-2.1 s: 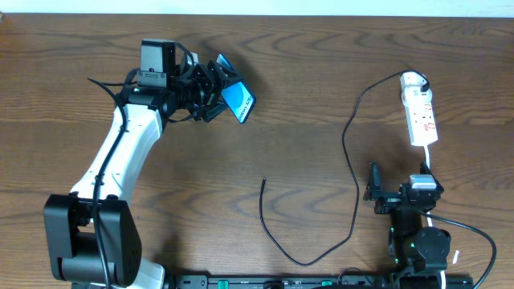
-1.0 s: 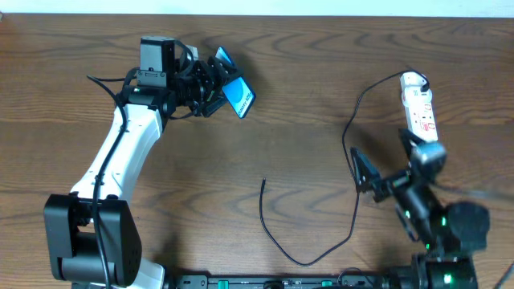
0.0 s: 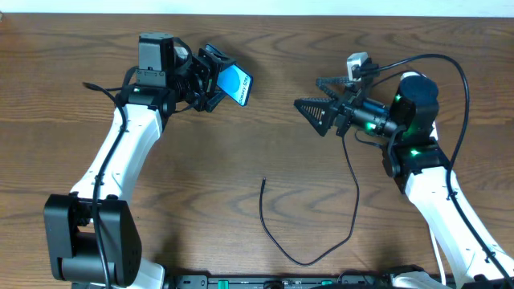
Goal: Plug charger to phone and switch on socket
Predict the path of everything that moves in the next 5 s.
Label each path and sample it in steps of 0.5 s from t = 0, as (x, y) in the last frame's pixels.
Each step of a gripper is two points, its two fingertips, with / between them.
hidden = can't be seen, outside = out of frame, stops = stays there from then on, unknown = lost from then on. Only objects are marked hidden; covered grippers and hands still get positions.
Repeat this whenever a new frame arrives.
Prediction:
blue-screen smartphone: (227, 75) (240, 79) (251, 83) (267, 84) (274, 85) (284, 88) (286, 88) (287, 89) (287, 91) (293, 90) (323, 76)
robot's left gripper: (227, 87)/(235, 61) (237, 91)/(246, 65) (251, 96)/(261, 70) (271, 101)/(284, 76) (271, 100)/(283, 75) (281, 104)/(293, 79) (282, 105)/(294, 78) (283, 105)/(294, 79) (282, 106)/(294, 78) (285, 110)/(299, 77) (282, 100)/(293, 66)
robot's right gripper: (296, 103)/(315, 83) (288, 104)/(308, 91) (270, 109)/(292, 97) (267, 107)/(291, 98) (270, 104)/(295, 97) (273, 103)/(295, 97) (276, 102)/(292, 98) (282, 101)/(287, 99) (286, 99)/(286, 99) (293, 96)/(293, 96) (326, 84)/(326, 84)

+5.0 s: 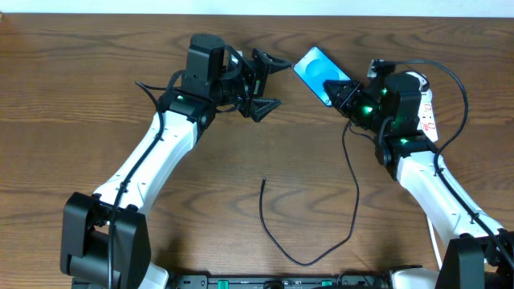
blue-screen smartphone: (323, 76) (312, 76) (286, 79) (275, 79) (269, 79) (268, 78) (268, 78) (262, 78) (251, 78) (240, 79) (219, 86)
robot's left gripper: (282, 100)/(293, 66) (276, 95)/(285, 61) (270, 89)/(280, 56) (261, 83)/(270, 49) (261, 82)/(270, 49) (263, 75)/(268, 56) (264, 68)/(266, 63) (265, 66)/(265, 64) (264, 67)/(264, 65) (242, 68)/(242, 67) (207, 61)/(208, 60)
robot's right gripper: (326, 84)/(326, 84) (317, 82)/(317, 82) (290, 81)/(290, 81) (276, 82)/(276, 82) (272, 83)/(272, 83) (272, 83)/(272, 83) (272, 84)/(272, 84) (272, 84)/(272, 84) (275, 70)/(269, 94) (275, 65)/(271, 98) (278, 71)/(280, 103)

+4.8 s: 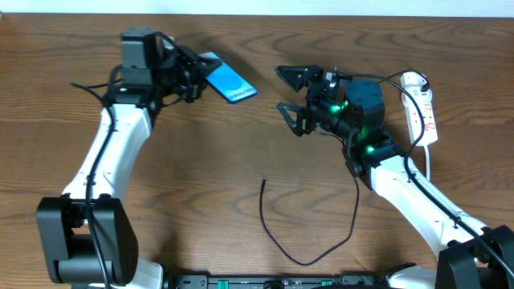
blue-screen smartphone: (226, 77) (205, 103) (191, 121) (187, 131) (187, 139) (187, 139) stops
robot's left gripper: (221, 63)/(221, 62) (199, 76)/(200, 75) (197, 105)/(198, 105) (195, 116)/(196, 116) (195, 122)/(196, 122) (195, 122)/(196, 122) (194, 122)/(195, 122) stops
robot's right gripper: (278, 70)/(277, 103) (279, 74)/(287, 102) (282, 96)/(301, 119) (258, 126)/(285, 141) (259, 147)/(291, 161) (260, 146)/(298, 154) (247, 159)/(286, 166) (246, 172)/(285, 178) (251, 183)/(286, 188) (255, 186)/(281, 191) (260, 187)/(275, 190)

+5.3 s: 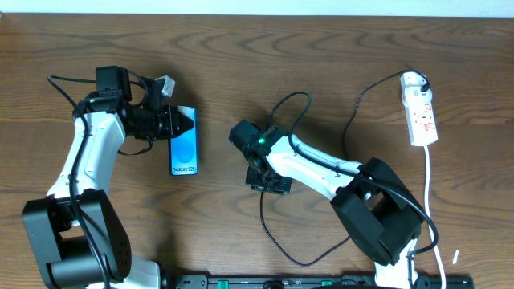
blue-screen smartphone: (183, 140) (183, 140) (183, 140) (183, 140) (184, 140) (186, 138) (188, 136) (195, 114) (191, 80) (188, 65) (194, 59)
black charging cable: (332, 181) (332, 181) (332, 182) (333, 182) (331, 177) (327, 163) (322, 148) (325, 143) (320, 150) (315, 150) (308, 146)
robot's left gripper: (190, 123)/(191, 123) (190, 123)/(191, 123) (190, 123)/(191, 123) (190, 123)/(191, 123) (190, 123)/(191, 123) (190, 123)/(191, 123) (194, 120)/(195, 120) (205, 94)/(205, 94) (198, 58)/(199, 58) (195, 40)/(195, 40) (201, 38)/(201, 37)
robot's right gripper: (261, 187)/(273, 190) (260, 190)/(272, 193) (260, 192)/(270, 194) (264, 193)/(266, 193) (266, 190)/(266, 190) (254, 151)/(254, 151) (254, 114)/(254, 114) (267, 100)/(267, 100) (249, 117)/(249, 117) (232, 123)/(232, 123) (220, 112)/(220, 112)

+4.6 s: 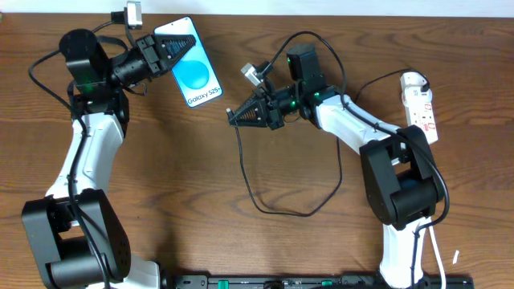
black charging cable: (313, 150) (307, 145) stops
robot's right gripper: (228, 121)/(228, 121) (217, 112)/(217, 112) (215, 112)/(215, 112) (216, 115)/(216, 115) (216, 116)/(216, 116) (214, 117)/(214, 117) (213, 115)/(213, 115) (213, 114)/(213, 114) stops

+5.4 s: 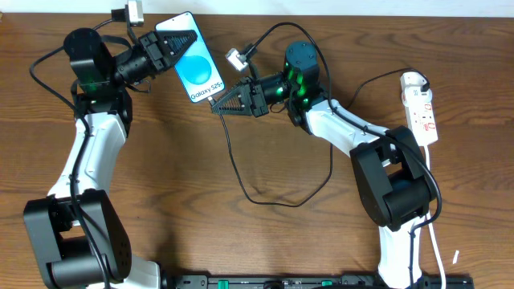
blue-screen smartphone: (190, 57) (189, 55) (187, 53) (183, 48) (178, 50) (170, 52) (168, 59) (171, 66) stops
black charging cable: (304, 143) (304, 142) (304, 141) (302, 139) (303, 141) (307, 145) (317, 150) (330, 156) stops
robot's left gripper: (197, 36)/(198, 36) (197, 35)/(197, 35) (194, 32)/(194, 32) (189, 27)/(189, 26) (189, 26)/(189, 26) (170, 27)/(170, 27) (174, 37)/(174, 36) (177, 45)/(177, 44) stops
robot's right gripper: (212, 108)/(212, 108) (209, 104)/(209, 104) (207, 100)/(207, 100) (205, 95)/(205, 95) (202, 93)/(202, 93) (206, 98)/(206, 98) (246, 114)/(246, 114) (295, 122)/(295, 122) (285, 122)/(318, 121) (285, 127)/(318, 133) (291, 130)/(306, 133)

